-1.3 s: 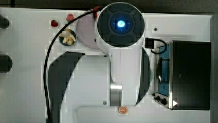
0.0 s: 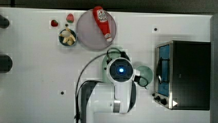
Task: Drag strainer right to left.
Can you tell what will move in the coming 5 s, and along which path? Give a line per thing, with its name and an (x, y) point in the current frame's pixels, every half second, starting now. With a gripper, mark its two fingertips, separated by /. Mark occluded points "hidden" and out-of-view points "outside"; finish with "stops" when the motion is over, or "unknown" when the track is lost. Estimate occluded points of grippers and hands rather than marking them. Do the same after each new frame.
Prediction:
green oval strainer: (116, 71) (116, 71) (113, 71) (106, 72) (104, 73) (100, 74) (92, 76) (84, 76) (75, 77) (63, 74) (53, 72)
gripper: (118, 82)/(111, 67) (114, 82)/(113, 68) (105, 80)/(104, 66) (100, 79)/(99, 66) (97, 81)/(95, 67) (92, 81)/(91, 67) (80, 84)/(80, 71) (72, 82)/(72, 69) (64, 85)/(65, 71) (50, 81)/(51, 67) (40, 80)/(41, 66)

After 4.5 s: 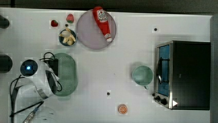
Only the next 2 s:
green oval strainer: (63, 74) (54, 72) (44, 71) (43, 72) hidden
gripper: (51, 81)/(51, 67) (40, 80)/(41, 66) (34, 80)/(35, 66) (45, 86)/(44, 72) (66, 69)/(58, 50)

